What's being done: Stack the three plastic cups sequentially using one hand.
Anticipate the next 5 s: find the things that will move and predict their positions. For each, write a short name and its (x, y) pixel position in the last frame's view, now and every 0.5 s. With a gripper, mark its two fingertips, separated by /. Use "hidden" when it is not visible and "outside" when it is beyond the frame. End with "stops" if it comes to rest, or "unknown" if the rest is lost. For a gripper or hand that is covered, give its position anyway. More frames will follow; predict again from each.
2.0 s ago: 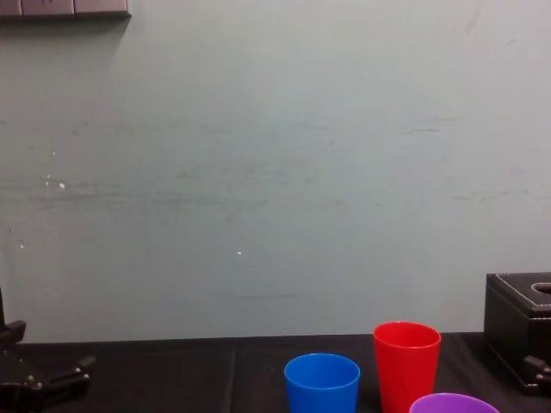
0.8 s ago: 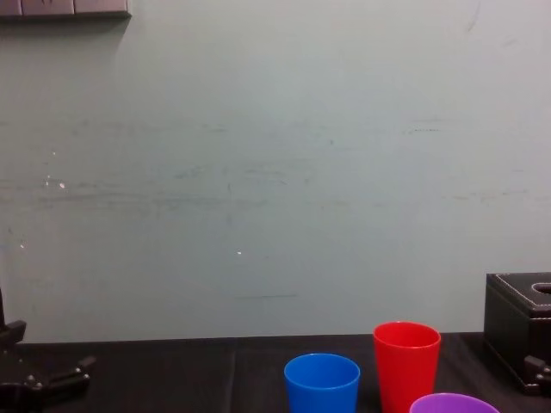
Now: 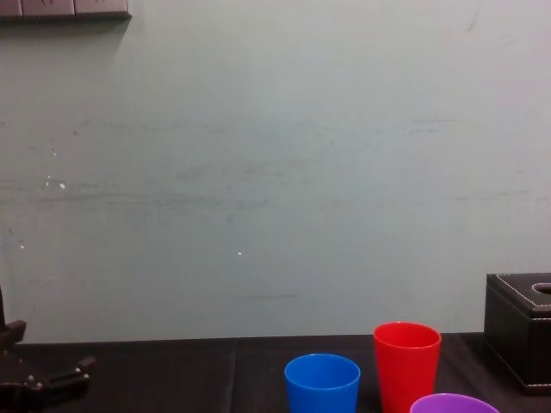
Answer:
purple plastic cup: (449, 411) (449, 411) (449, 411) (449, 411) (449, 411) (452, 411) (454, 411) (439, 329) (421, 269) (409, 262) (405, 279)
right gripper: outside outside (448, 411)/(503, 410) (428, 411)/(487, 404) (417, 411)/(475, 404) (418, 411)/(473, 401) (419, 411)/(472, 399) (407, 313)/(461, 297) (390, 246)/(443, 232) (380, 238)/(429, 228) (375, 256)/(423, 245)

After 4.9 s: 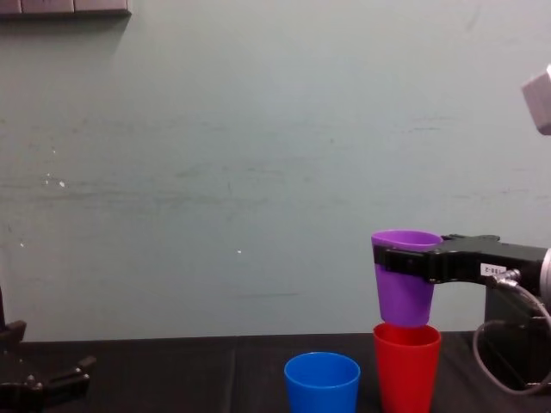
purple plastic cup: (405, 276) (401, 290) (406, 303) (408, 323) (408, 336) (409, 336) (409, 354) stops
right gripper: (376, 254)/(424, 243) (372, 267)/(419, 255) (377, 280)/(424, 268) (380, 302)/(426, 289) (380, 317)/(425, 302) (379, 317)/(426, 302) (376, 317)/(430, 299) (380, 317)/(435, 297) (395, 343)/(451, 317) (376, 410)/(434, 373) (334, 411)/(394, 375)

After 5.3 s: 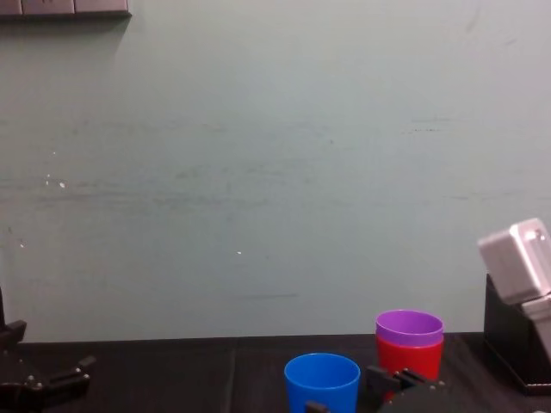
blue plastic cup: (322, 407) (321, 407) (321, 406) (321, 406) (327, 397) (349, 314) (387, 258) (406, 256) (416, 269) (415, 286) (412, 300)
right gripper: (309, 411)/(370, 377) (295, 403)/(355, 370) (280, 395)/(339, 363) (277, 390)/(331, 362) (285, 379)/(337, 353) (309, 289)/(364, 272) (349, 231)/(403, 220) (370, 230)/(423, 220) (379, 245)/(433, 234) (378, 262)/(432, 251) (375, 277)/(428, 265)

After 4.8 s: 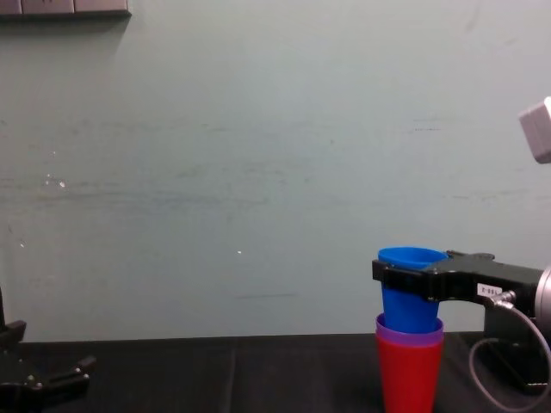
blue plastic cup: (412, 293) (412, 310) (412, 323) (410, 339) (409, 347) stops
right gripper: (375, 270)/(428, 258) (375, 287)/(428, 274) (375, 301)/(427, 287) (373, 306)/(424, 290) (376, 303)/(429, 285) (384, 297)/(440, 279) (422, 339)/(484, 310) (503, 377)/(539, 342) (522, 386)/(549, 350) stops

